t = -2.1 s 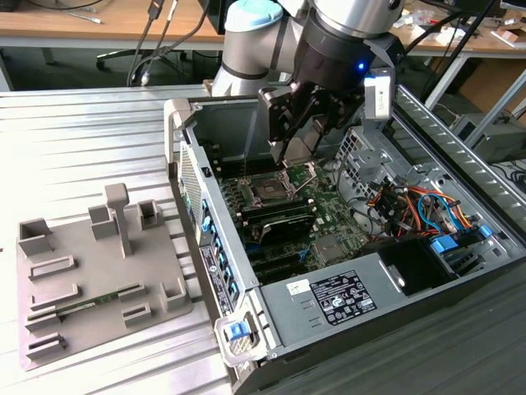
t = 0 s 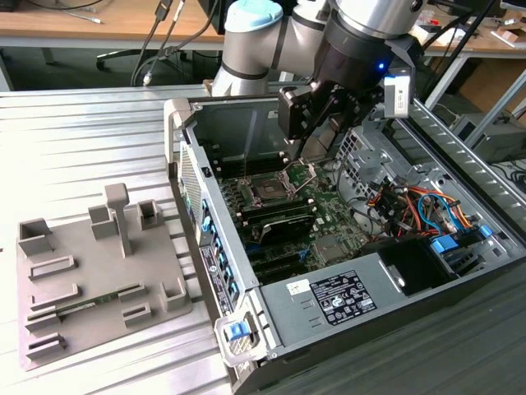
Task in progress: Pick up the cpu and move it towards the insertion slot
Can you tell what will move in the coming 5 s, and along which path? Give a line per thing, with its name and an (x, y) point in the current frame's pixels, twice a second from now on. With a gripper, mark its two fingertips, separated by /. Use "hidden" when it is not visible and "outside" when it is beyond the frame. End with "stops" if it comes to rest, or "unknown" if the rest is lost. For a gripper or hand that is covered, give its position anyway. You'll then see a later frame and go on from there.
square silver CPU: (313, 148) (316, 148) (319, 147) (323, 147) (327, 146) (331, 146) (334, 146) (338, 146) (341, 145) (344, 145) (347, 145)
gripper: (322, 147)/(295, 154) (325, 147)/(298, 153) (327, 147)/(301, 153) (330, 146)/(304, 153) (333, 146)/(308, 152) (337, 146)/(311, 152) (340, 145)/(314, 151) (343, 145)/(318, 151) (346, 144)/(322, 150) (349, 144)/(325, 150) (352, 144)/(328, 149)

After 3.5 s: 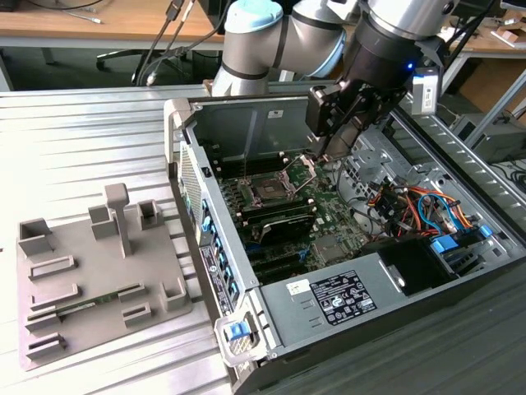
square silver CPU: (338, 146) (341, 145) (344, 145) (347, 145) (350, 145) (352, 145) (355, 144) (358, 144) (360, 144) (362, 144) (364, 143)
gripper: (343, 145)/(318, 151) (346, 144)/(322, 150) (349, 144)/(325, 150) (352, 144)/(328, 149) (355, 143)/(331, 149) (358, 143)/(334, 149) (361, 142)/(337, 148) (363, 142)/(340, 148) (365, 142)/(342, 148) (368, 142)/(345, 147) (370, 141)/(347, 147)

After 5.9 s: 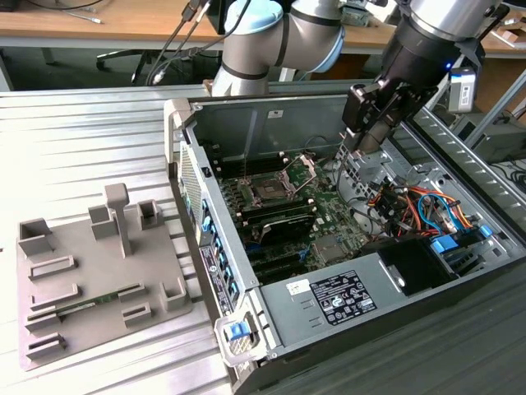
square silver CPU: (368, 143) (371, 143) (373, 143) (376, 142) (379, 142) (381, 142) (383, 142) (385, 142) (387, 142) (390, 141) (392, 141)
gripper: (374, 141)/(352, 146) (377, 141)/(354, 146) (379, 140)/(357, 146) (381, 140)/(359, 145) (383, 140)/(362, 145) (385, 140)/(364, 145) (388, 139)/(367, 144) (390, 139)/(369, 144) (392, 139)/(371, 144) (395, 138)/(374, 143) (397, 138)/(376, 143)

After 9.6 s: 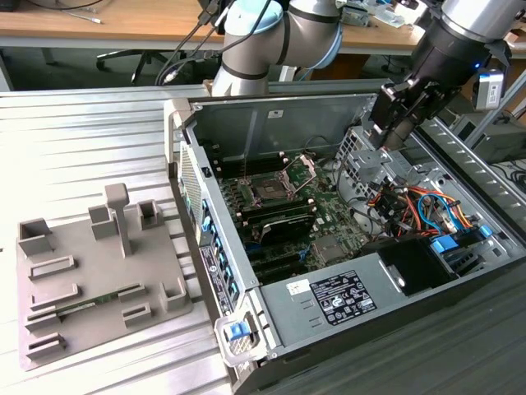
gripper: (397, 138)/(377, 143) (397, 138)/(376, 143) (396, 138)/(376, 143) (395, 138)/(374, 144) (394, 139)/(373, 144) (392, 139)/(371, 144) (391, 139)/(370, 144) (390, 139)/(369, 144) stops

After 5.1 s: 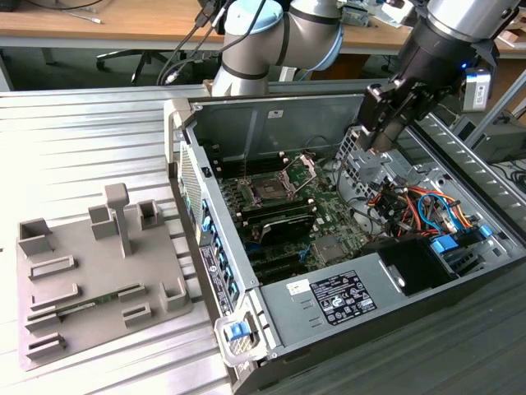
square silver CPU: (381, 142) (380, 142) (379, 142) (378, 142) (377, 142) (376, 142) (374, 142) (372, 143) (370, 143) stops
gripper: (386, 139)/(365, 145) (386, 140)/(364, 145) (385, 140)/(363, 145) (384, 140)/(362, 145) (383, 140)/(362, 145) (382, 140)/(360, 145) (381, 140)/(359, 146) (377, 141)/(355, 146) (375, 141)/(353, 147) stops

